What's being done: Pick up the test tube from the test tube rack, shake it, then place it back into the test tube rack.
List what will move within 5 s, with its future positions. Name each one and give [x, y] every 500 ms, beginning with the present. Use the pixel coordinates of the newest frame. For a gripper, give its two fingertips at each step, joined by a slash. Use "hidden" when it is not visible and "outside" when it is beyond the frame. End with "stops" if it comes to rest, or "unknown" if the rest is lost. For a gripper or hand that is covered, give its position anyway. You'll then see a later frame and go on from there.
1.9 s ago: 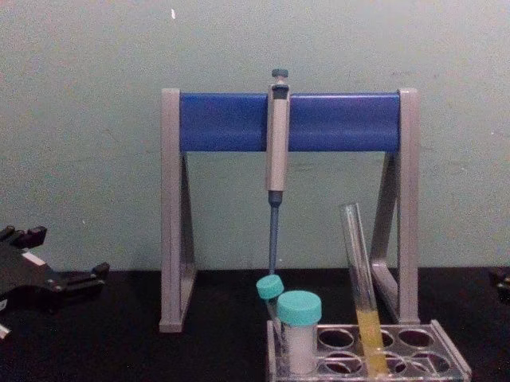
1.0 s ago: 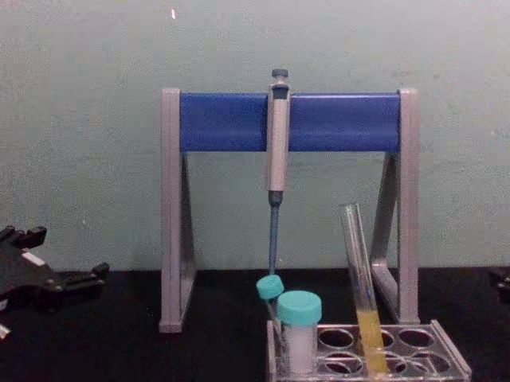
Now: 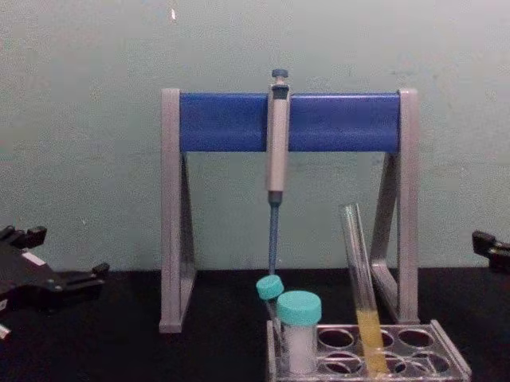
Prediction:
glass test tube with yellow liquid: [364, 295] [364, 295] [364, 295] [364, 295] [364, 295] [364, 295] [366, 294] [368, 293] [373, 275] [380, 230] [403, 188]
robot's right gripper: [477, 238]/outside [420, 240]/[472, 201] [356, 245]/[403, 212] [329, 257]/[376, 230] [325, 265]/[371, 237] [325, 264]/[371, 236] [333, 257]/[361, 241] [344, 252]/[355, 246] [344, 248]/[356, 242] [353, 197]/[365, 192] [388, 133]/[401, 129]

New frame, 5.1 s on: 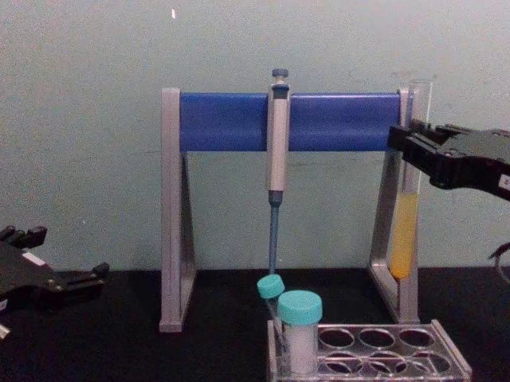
glass test tube with yellow liquid: [410, 180] [380, 173] [393, 201] [399, 195] [402, 177] [414, 173] [433, 178] [441, 183] [433, 187] [426, 192] [434, 175]
robot's right gripper: [394, 132]/[408, 128] [369, 124]/[383, 119] [358, 140]/[368, 135] [441, 159]/[452, 152] [411, 130]/[424, 124] [353, 127]/[364, 124] [398, 143]/[407, 140] [418, 113]/[430, 109] [370, 99]/[381, 97] [373, 126]/[381, 122] [429, 131]/[439, 125]

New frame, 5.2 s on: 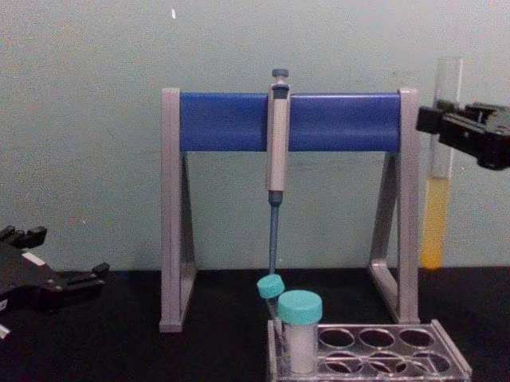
glass test tube with yellow liquid: [441, 163] [383, 149] [384, 173] [401, 192] [384, 216] [384, 234] [380, 253] [375, 269] [368, 283] [367, 290] [367, 294]
robot's right gripper: [421, 112]/[432, 106] [369, 98]/[380, 94] [373, 124]/[381, 119] [382, 140]/[390, 135] [369, 166]/[378, 160] [368, 182]/[377, 177] [363, 203]/[372, 197] [357, 220]/[366, 214] [349, 235]/[358, 229] [346, 246]/[355, 240] [345, 251]/[353, 244]

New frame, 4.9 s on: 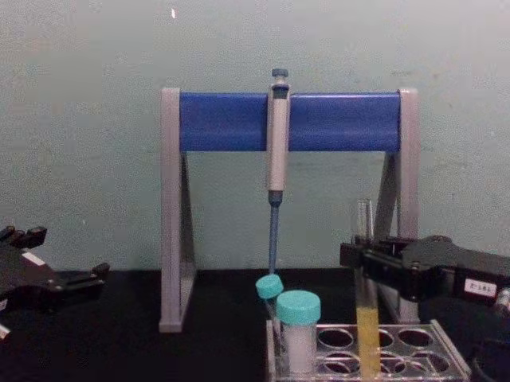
robot's right gripper: [345, 250]/[354, 244] [345, 253]/[353, 246] [345, 252]/[353, 246] [336, 256]/[357, 240] [330, 263]/[365, 236] [330, 263]/[365, 236] [373, 165]/[420, 148] [450, 211]/outside [451, 270]/outside stops

